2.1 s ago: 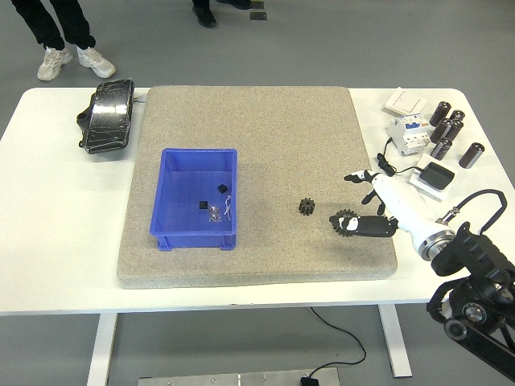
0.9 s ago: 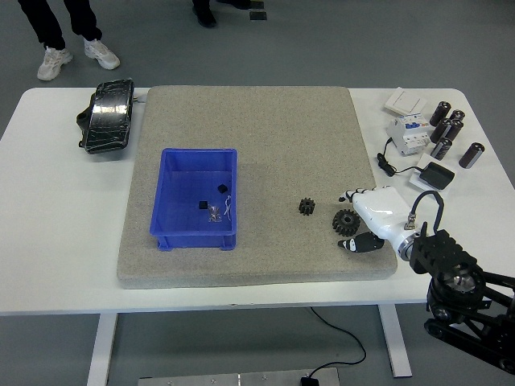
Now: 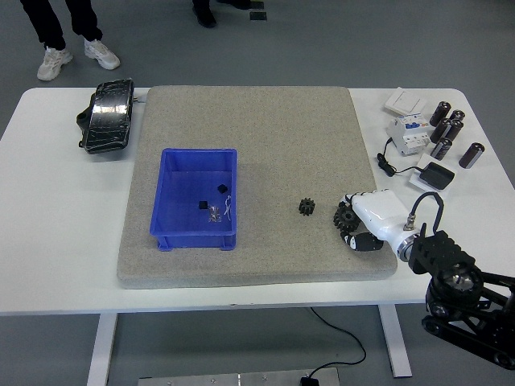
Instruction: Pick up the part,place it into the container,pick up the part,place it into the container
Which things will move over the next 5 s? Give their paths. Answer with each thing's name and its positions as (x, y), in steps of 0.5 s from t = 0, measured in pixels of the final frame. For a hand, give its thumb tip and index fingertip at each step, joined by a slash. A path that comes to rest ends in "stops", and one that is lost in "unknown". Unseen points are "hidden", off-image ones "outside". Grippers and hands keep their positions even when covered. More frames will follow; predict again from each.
large black gear: (347, 219) (346, 219) (343, 213) (308, 192) (262, 167) (247, 168) (249, 167) (244, 169) (234, 175) (220, 186) (228, 195)
blue plastic bin: (196, 199) (196, 199) (196, 199) (196, 199) (196, 199) (196, 199) (196, 199) (196, 199) (205, 201) (243, 209) (243, 209)
small metal screws: (214, 214) (214, 214) (214, 214) (214, 214) (214, 214) (214, 214) (214, 214) (214, 214) (222, 216) (256, 224) (256, 224)
white and black robot hand: (342, 233)/(340, 206) (341, 233)/(340, 206) (338, 228)/(336, 200) (302, 207)/(300, 177) (255, 185)/(252, 151) (241, 186)/(237, 151) (243, 185)/(239, 151) (238, 187)/(234, 152) (231, 195)/(221, 160) (221, 206)/(208, 171) (228, 209)/(216, 174)
human hand on the right: outside outside outside outside outside outside outside outside (143, 143)/(139, 185) (170, 150)/(170, 191) (56, 71)/(69, 76)

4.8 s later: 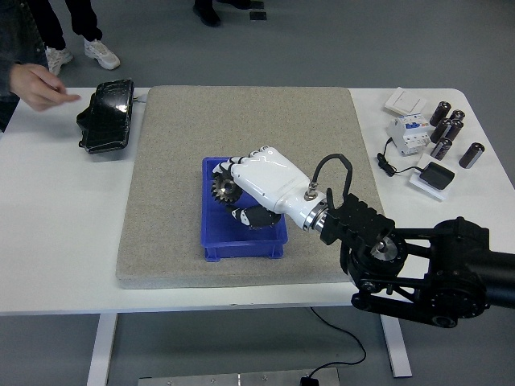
large black gear: (227, 188) (229, 204) (243, 211) (243, 211) (243, 211) (243, 211) (243, 211) (243, 211) (243, 210) (240, 205) (231, 205)
blue plastic bin: (243, 209) (243, 209) (244, 209) (244, 209) (244, 209) (244, 209) (244, 209) (244, 209) (243, 207) (240, 201) (230, 201)
white twist tie: hidden hidden hidden (270, 216) (270, 216) (270, 216) (270, 216) (270, 216) (270, 214) (267, 209) (255, 211)
white and black robot hand: (228, 207)/(215, 174) (228, 212)/(218, 175) (234, 220)/(221, 176) (265, 184)/(260, 136) (310, 207)/(299, 175) (307, 211)/(294, 183) (310, 216)/(297, 188) (314, 218)/(302, 192) (317, 206)/(305, 193) (322, 207)/(309, 189) (319, 220)/(305, 177)
human hand on the right: (64, 89)/(79, 98) (45, 43)/(54, 43) (57, 15)/(62, 9) (160, 7)/(165, 2) (216, 38)/(223, 31) (168, 33)/(173, 27) (150, 33)/(159, 33) (202, 99)/(220, 111) (232, 169)/(265, 156) (229, 162)/(263, 150) (225, 163)/(261, 155)
human hand on the left: outside outside outside (10, 50)/(4, 51) (43, 12)/(48, 19) (20, 6)/(17, 8) outside (18, 22)/(22, 29) outside (62, 9)/(65, 14) (60, 12)/(64, 19)

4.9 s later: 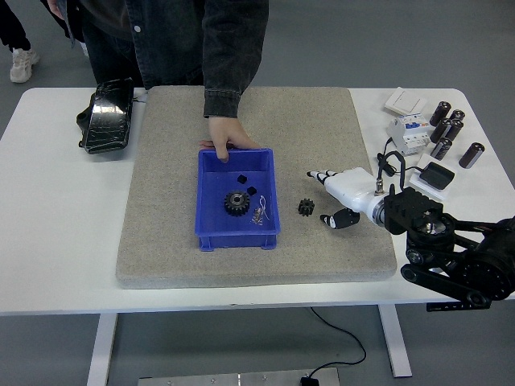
large black gear: (237, 203) (210, 211) (209, 216) (212, 216) stops
blue plastic bin: (237, 199) (206, 207) (209, 211) (212, 212) stops
small black cube: (242, 179) (237, 195) (245, 217) (247, 219) stops
small black cube: (252, 191) (233, 210) (229, 228) (231, 230) stops
small metal screws: (257, 216) (215, 233) (192, 236) (193, 235) stops
white twist tie: (264, 207) (220, 230) hidden hidden hidden hidden hidden hidden hidden hidden hidden
white and black robot hand: (321, 217)/(307, 174) (311, 230)/(297, 188) (309, 227)/(306, 196) (307, 224)/(304, 197) (307, 216)/(305, 196) (308, 213)/(306, 196) (306, 218)/(302, 194) (303, 223)/(296, 191) (304, 218)/(297, 194) (310, 211)/(300, 195) (310, 213)/(303, 199)
human hand on the right: (224, 161)/(260, 149) (229, 171)/(265, 178) (249, 183)/(266, 203) (255, 180)/(267, 193) (234, 175)/(244, 178) (224, 174)/(232, 170) (212, 154)/(220, 150) (191, 124)/(200, 124) (188, 122)/(196, 123) stops
human hand on the left: (60, 12)/(64, 19) (60, 11)/(64, 18) (59, 6)/(62, 13) (59, 5)/(63, 11) outside outside outside (58, 19)/(64, 28) stops

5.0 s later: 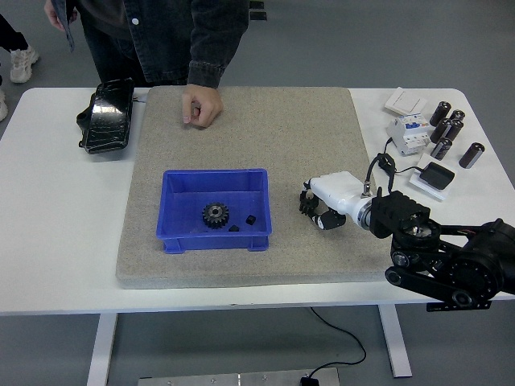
small black gear: (307, 207) (307, 193) (280, 175) (243, 183) (234, 190) (226, 217) (222, 229) stops
small black cube: (234, 229) (234, 229) (234, 229) (234, 229) (234, 229) hidden (368, 114) (368, 114) (368, 114) (368, 114) hidden
white and black robot hand: (310, 213)/(303, 199) (309, 200)/(303, 185) (281, 184)/(274, 166) (246, 192)/(234, 175) (238, 200)/(227, 182) (238, 204)/(230, 170) (249, 185)/(248, 145) (281, 163)/(286, 132) (331, 166)/(320, 139) (372, 148)/(345, 126) (380, 138)/(354, 114)
human hand on the right: (187, 122)/(196, 123) (186, 122)/(196, 123) (184, 122)/(196, 124) (191, 79)/(198, 74) outside outside outside outside outside outside outside

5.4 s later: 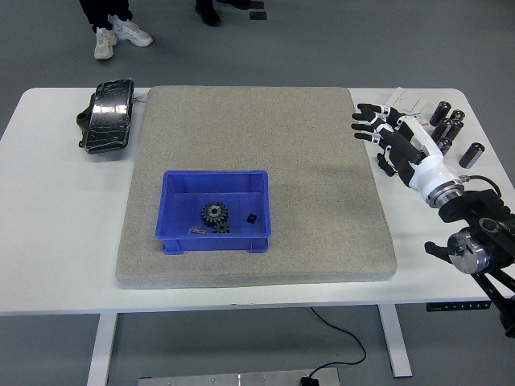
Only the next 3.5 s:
white and black robot hand: (381, 132)/(358, 106) (375, 128)/(357, 98) (382, 127)/(362, 102) (387, 124)/(367, 99) (391, 124)/(370, 98) (395, 123)/(374, 98) (401, 120)/(379, 95) (405, 119)/(383, 94)

